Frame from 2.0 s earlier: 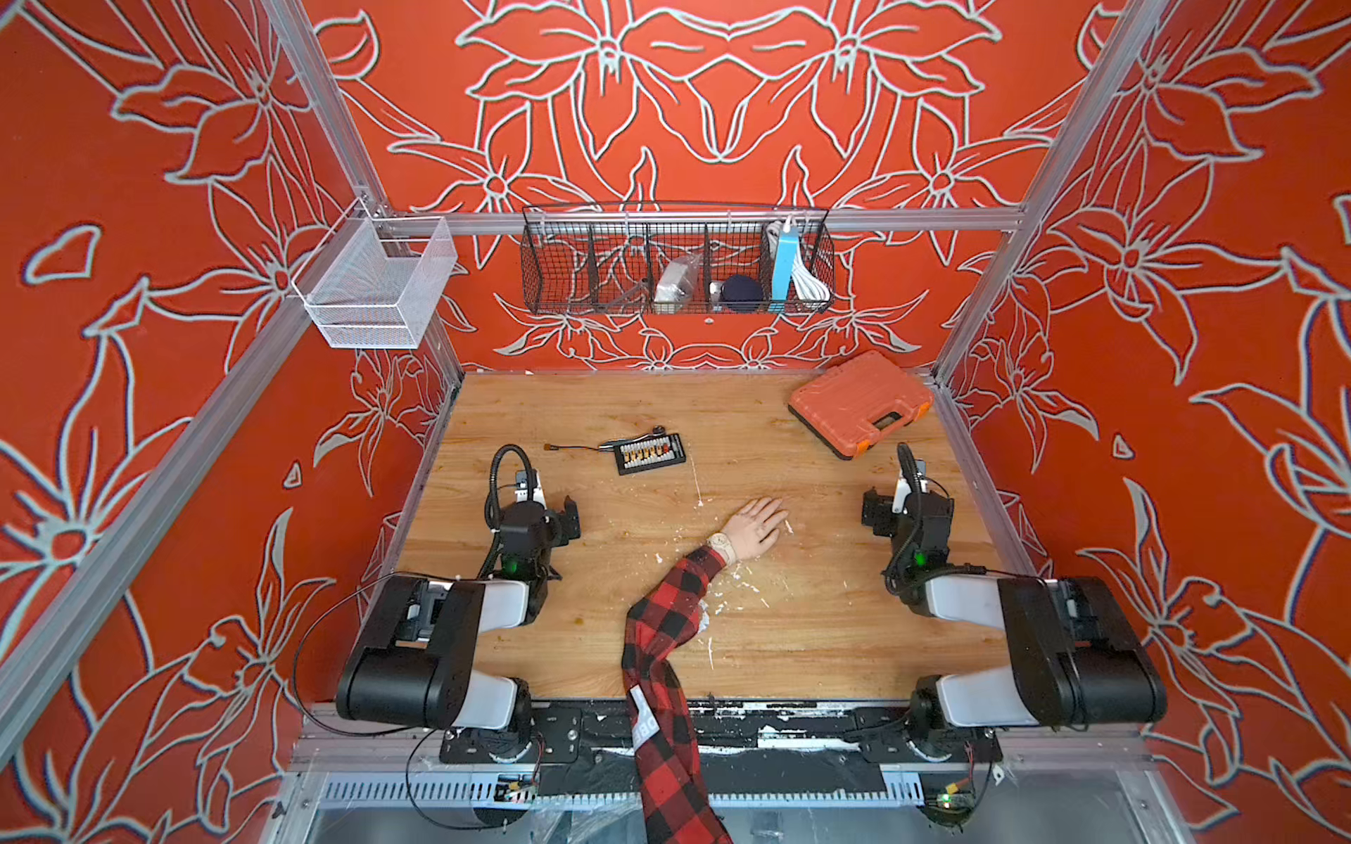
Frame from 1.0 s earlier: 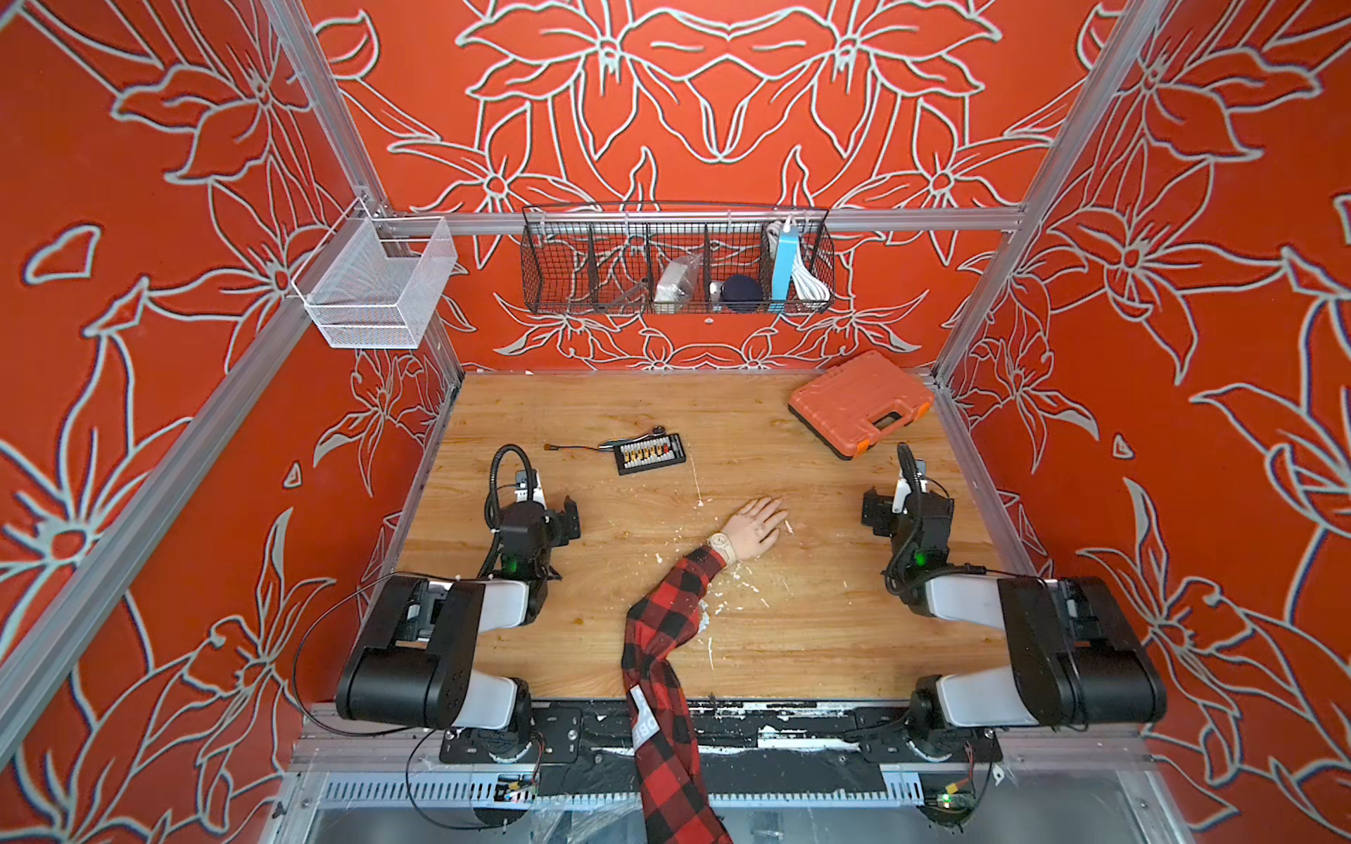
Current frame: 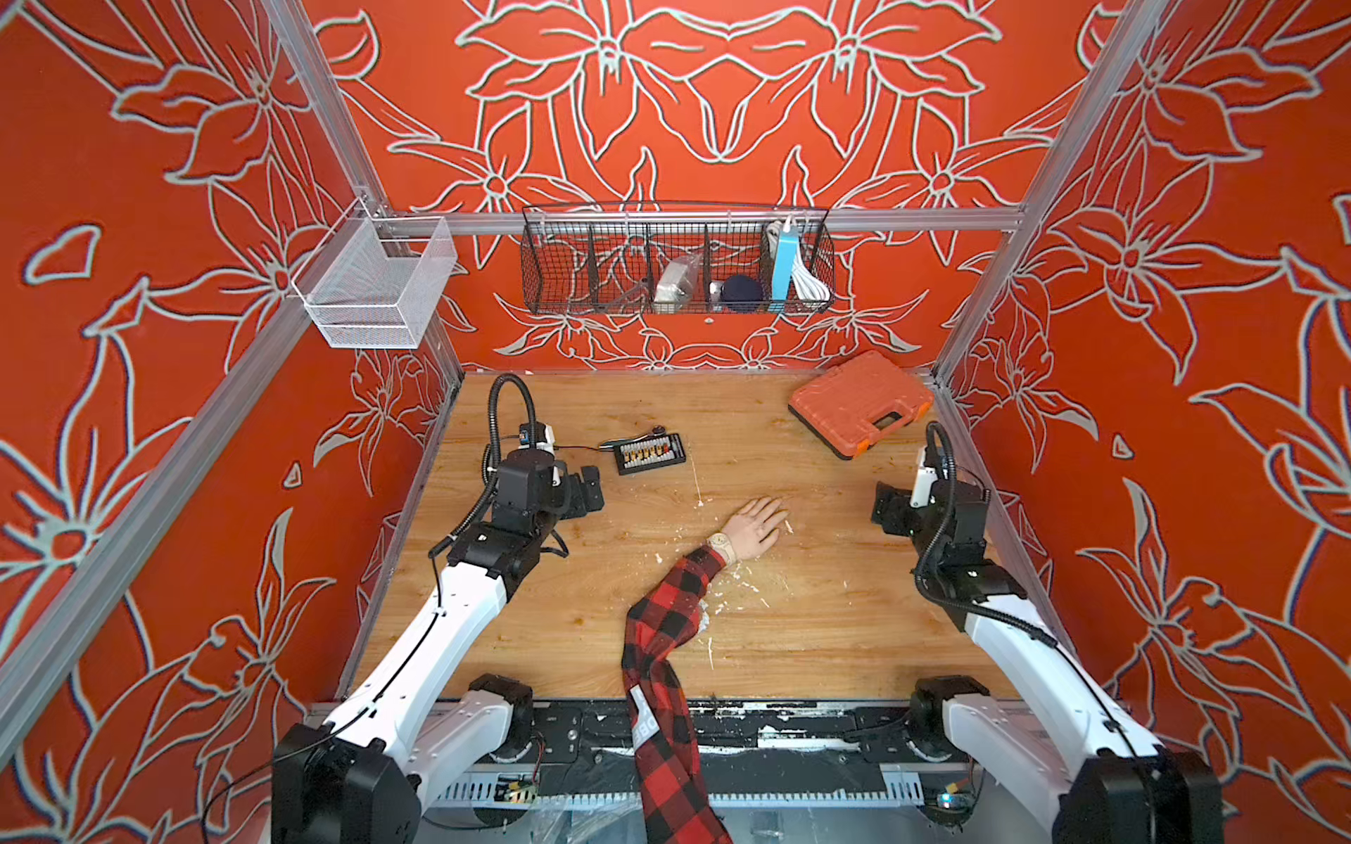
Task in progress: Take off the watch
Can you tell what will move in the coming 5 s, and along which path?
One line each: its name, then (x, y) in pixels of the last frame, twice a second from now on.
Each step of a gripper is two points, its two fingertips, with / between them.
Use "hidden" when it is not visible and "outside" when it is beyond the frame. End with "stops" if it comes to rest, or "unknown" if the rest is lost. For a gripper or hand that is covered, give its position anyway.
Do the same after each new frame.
beige wristwatch: (722, 549) (722, 549) (722, 549) (722, 549) hidden hidden (732, 527) (728, 509) stops
mannequin arm with plaid sleeve: (680, 667) (680, 667) (680, 667) (680, 667) (680, 667) (681, 665) (692, 658) (705, 647) (706, 646) (709, 646) (718, 646)
robot's left gripper: (544, 480)/(596, 472) (596, 499)/(646, 504) (656, 526)/(697, 553) (691, 537)/(720, 567) (697, 553)/(723, 579) (703, 561)/(719, 576) (718, 544)/(735, 552) (722, 533)/(736, 534) (714, 531)/(730, 533) (721, 527)/(735, 529) (724, 528)/(742, 529)
robot's right gripper: (880, 484)/(929, 491) (849, 506)/(891, 508) (842, 510)/(882, 512) (843, 509)/(883, 511) (842, 509)/(882, 511) (838, 511)/(877, 514) (814, 515)/(845, 521) (769, 507)/(794, 511) (749, 488)/(775, 494) (732, 475)/(757, 485) (730, 478)/(744, 483)

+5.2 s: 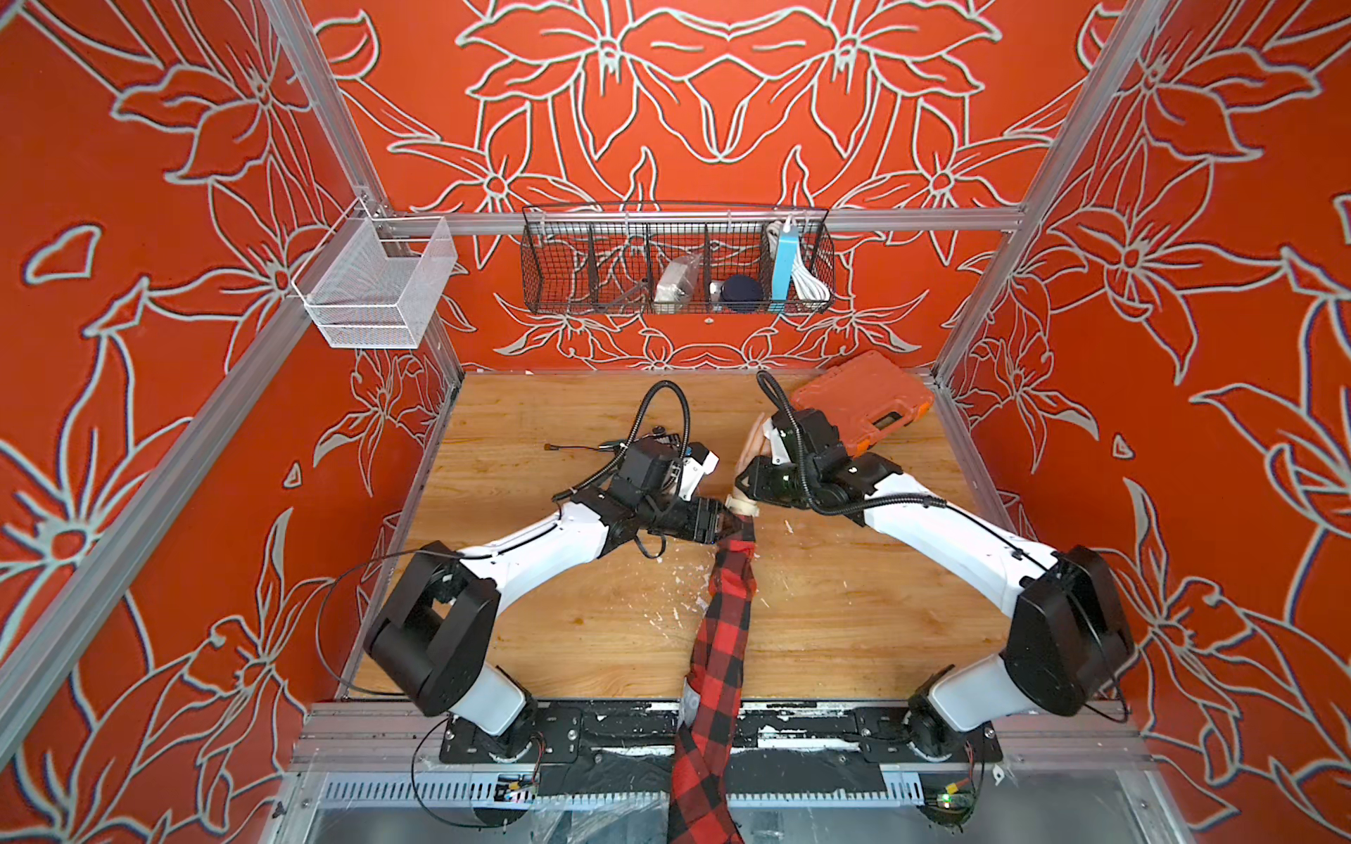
beige wristwatch: (741, 506) (755, 524) (742, 535) (734, 537) stops
robot's left gripper: (719, 523)/(741, 527) (651, 483)/(682, 491) (603, 482)/(640, 493) (595, 479)/(633, 489) (598, 480)/(636, 491) (602, 481)/(638, 491) stops
robot's right gripper: (738, 481)/(752, 484) (746, 504)/(761, 501) (723, 521)/(740, 512) (695, 517)/(724, 501) (718, 528)/(732, 506) (745, 530)/(743, 510) (741, 532)/(737, 519) (730, 543)/(726, 530) stops

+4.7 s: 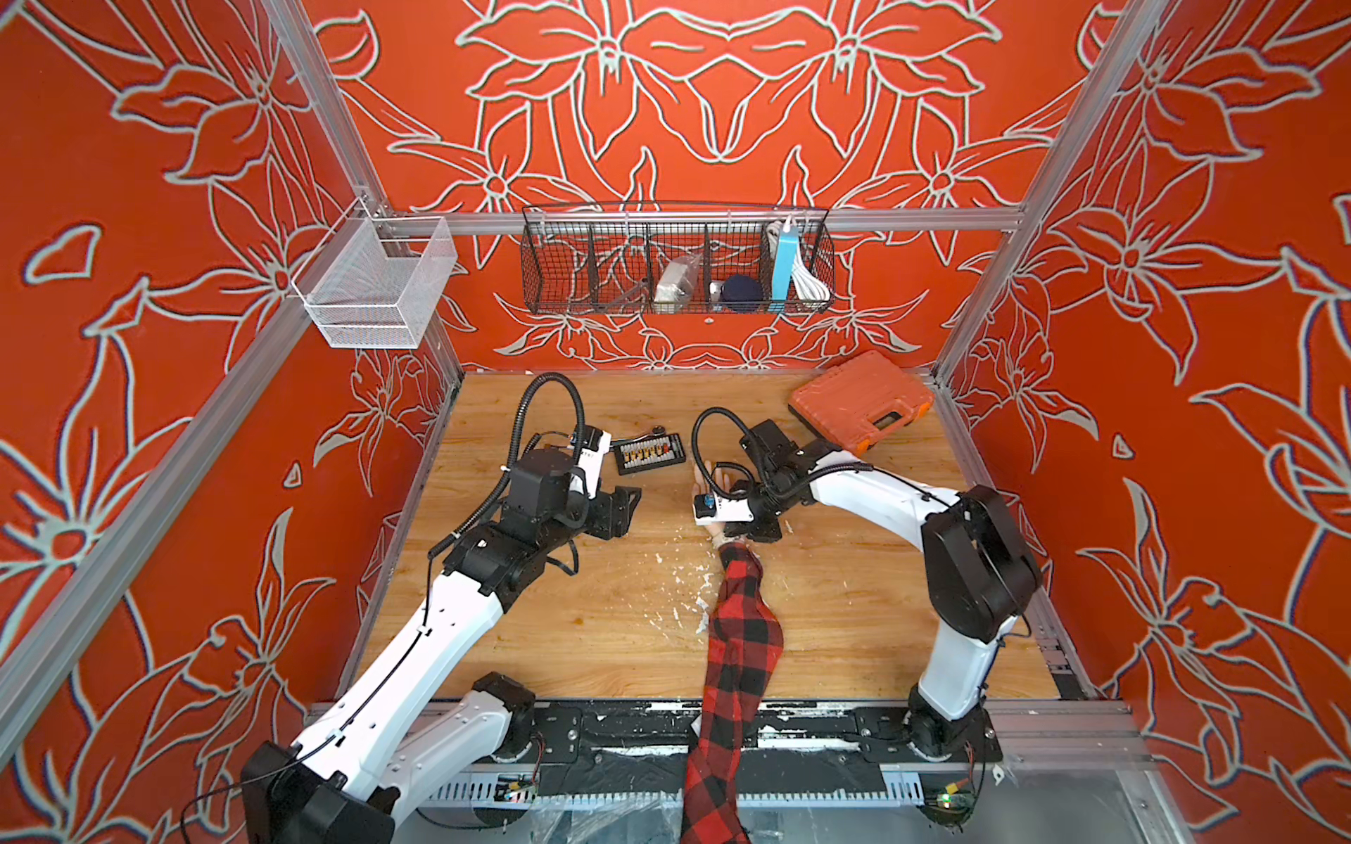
robot's left gripper: (604, 483)/(640, 493) (615, 489)/(650, 499) (663, 511)/(688, 512) (695, 513)/(714, 509) (707, 519)/(722, 510) (706, 525)/(721, 516) (700, 526)/(715, 518) (699, 525)/(715, 517) (697, 517)/(713, 510) (707, 508)/(723, 499) (710, 505)/(726, 495)

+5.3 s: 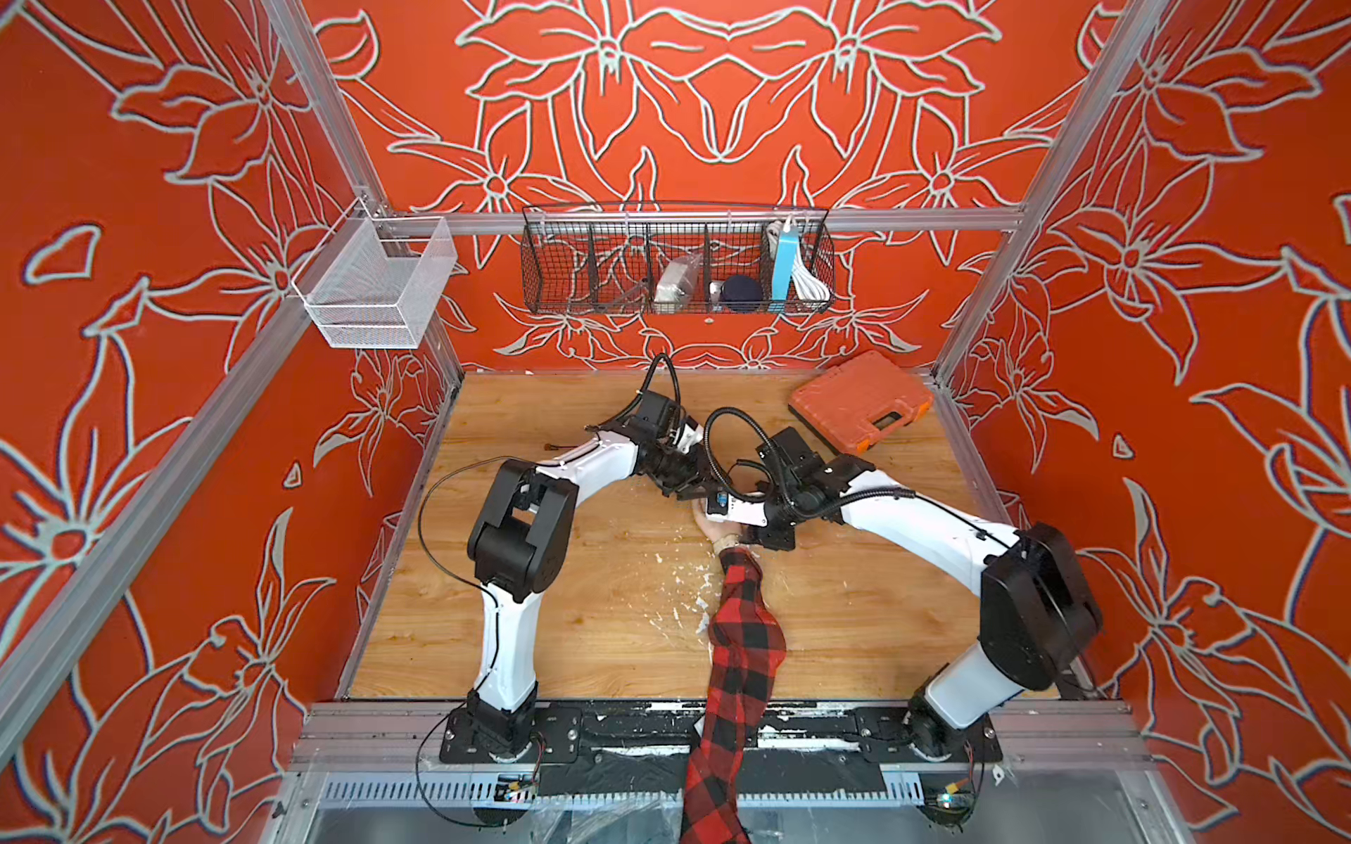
robot's left gripper: (716, 493)/(731, 483) (715, 506)/(731, 496) (715, 506)/(730, 496) (713, 506)/(729, 497) (712, 506)/(728, 497) (712, 505)/(728, 496) (713, 506)/(728, 497) (712, 507)/(727, 499) (711, 505)/(727, 497) (703, 482)/(722, 475) (708, 531)/(728, 523)
robot's right gripper: (742, 542)/(742, 524) (734, 544)/(732, 528) (728, 545)/(726, 534) (725, 540)/(724, 539) (727, 538)/(727, 537) (731, 528)/(732, 527) (737, 525)/(737, 525) (752, 515)/(752, 514) (748, 510)/(753, 506) (753, 531)/(771, 525) (749, 571)/(772, 572)

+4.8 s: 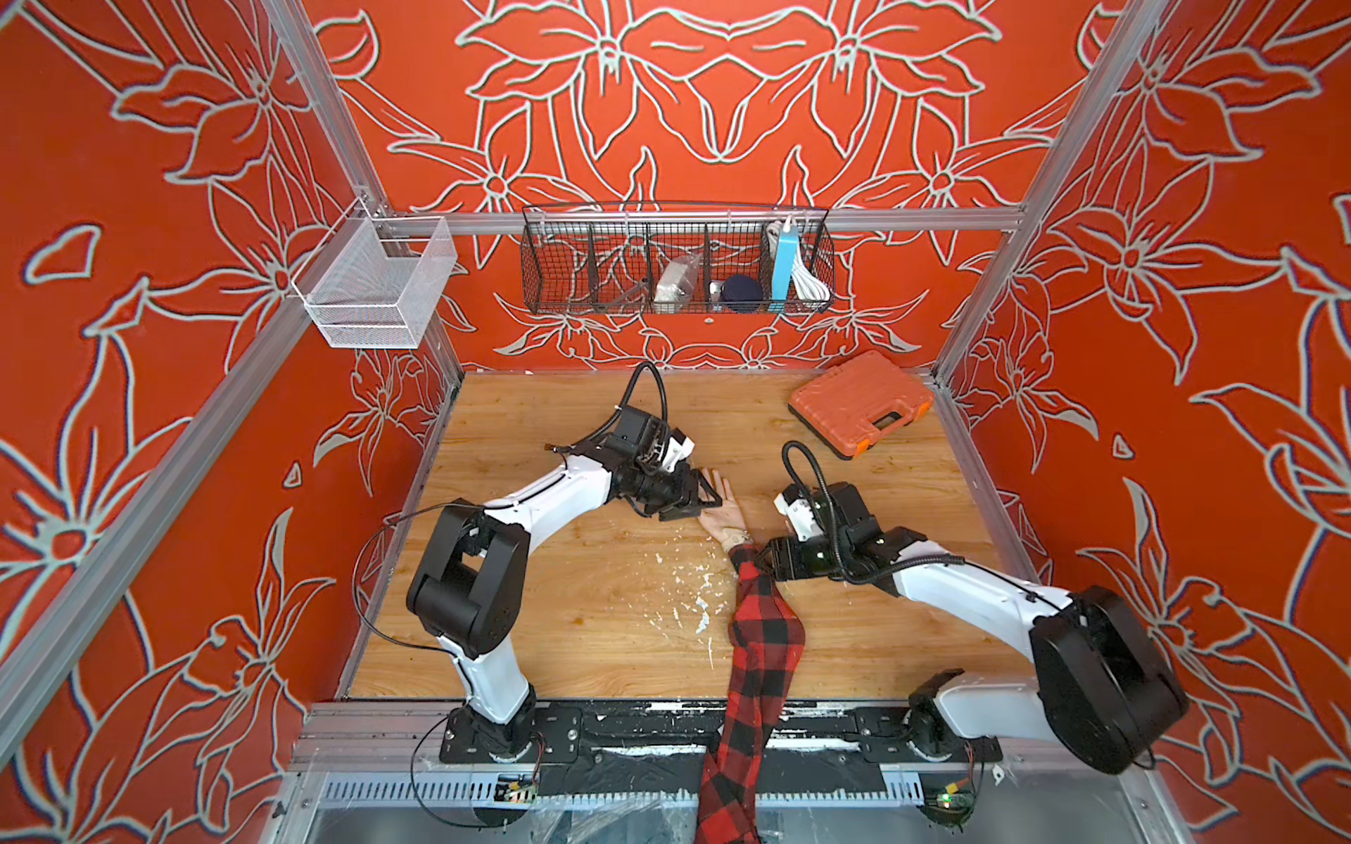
robot's left gripper: (702, 512)/(722, 504) (698, 519)/(719, 512) (663, 525)/(684, 517) (661, 528)/(682, 519) (670, 527)/(689, 519) (723, 525)/(729, 523) (737, 522)/(739, 521) (732, 524)/(734, 523) (730, 526)/(731, 526) (722, 520)/(728, 517) (729, 529)/(741, 527)
robot's right gripper: (755, 562)/(780, 559) (746, 559)/(769, 560) (730, 535)/(761, 522) (722, 530)/(745, 516) (751, 519)/(753, 518) (762, 522)/(763, 522) (761, 527)/(762, 527) (768, 525)/(769, 525) (774, 529)/(775, 529) (771, 528)/(773, 528) (767, 519)/(768, 520)

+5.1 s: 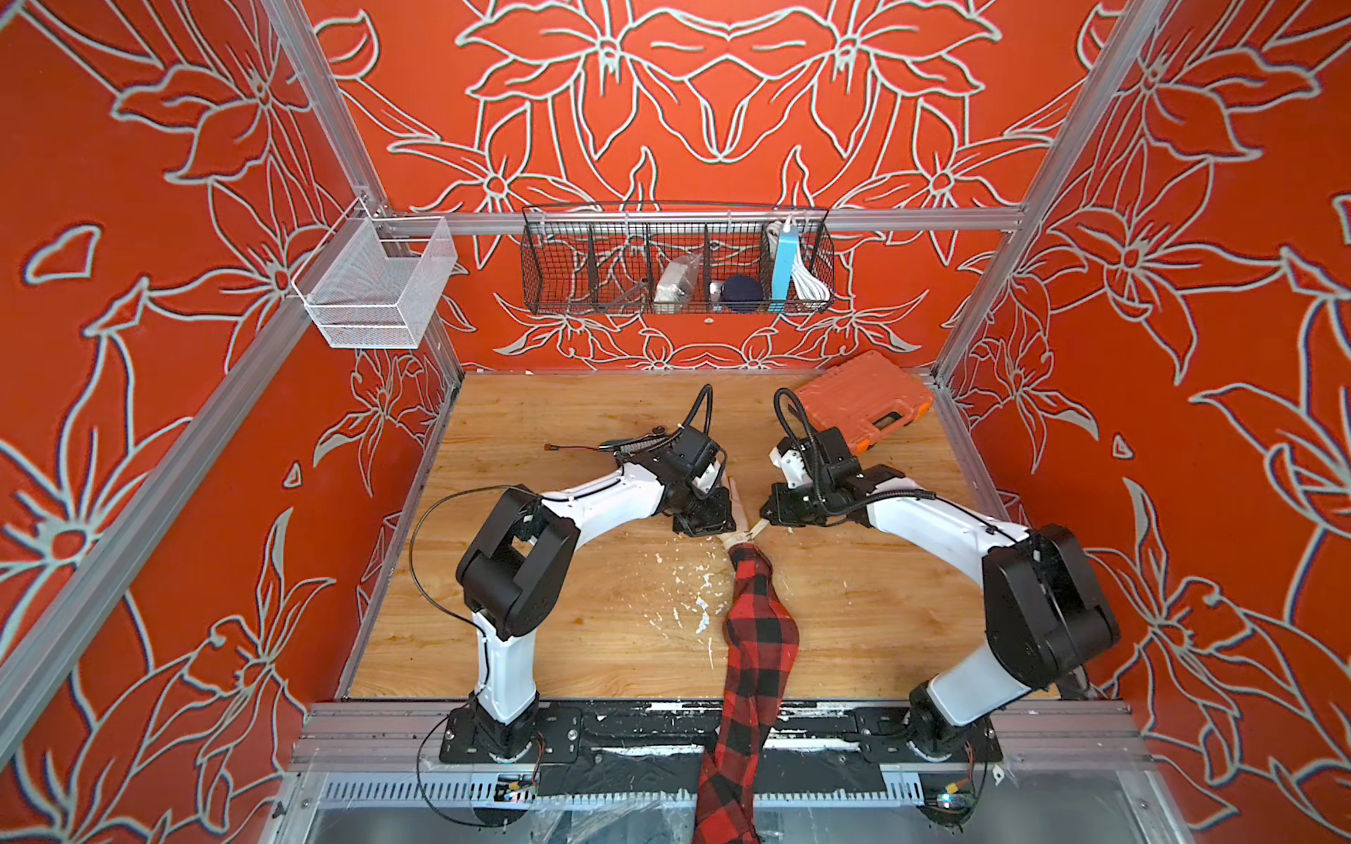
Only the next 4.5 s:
robot's left gripper: (724, 531)/(736, 529) (724, 534)/(736, 532) (738, 526)/(749, 529) (746, 514)/(761, 518) (737, 525)/(752, 530) (734, 524)/(743, 527) (731, 526)/(739, 529) (713, 521)/(725, 524) stops
robot's right gripper: (762, 513)/(763, 513) (752, 511)/(753, 511) (763, 521)/(764, 521) (766, 525)/(767, 525) (766, 525)/(767, 526) (766, 525)/(767, 525) (765, 524)/(766, 524) (748, 518)/(755, 520) (731, 502)/(760, 510) (727, 513)/(752, 526)

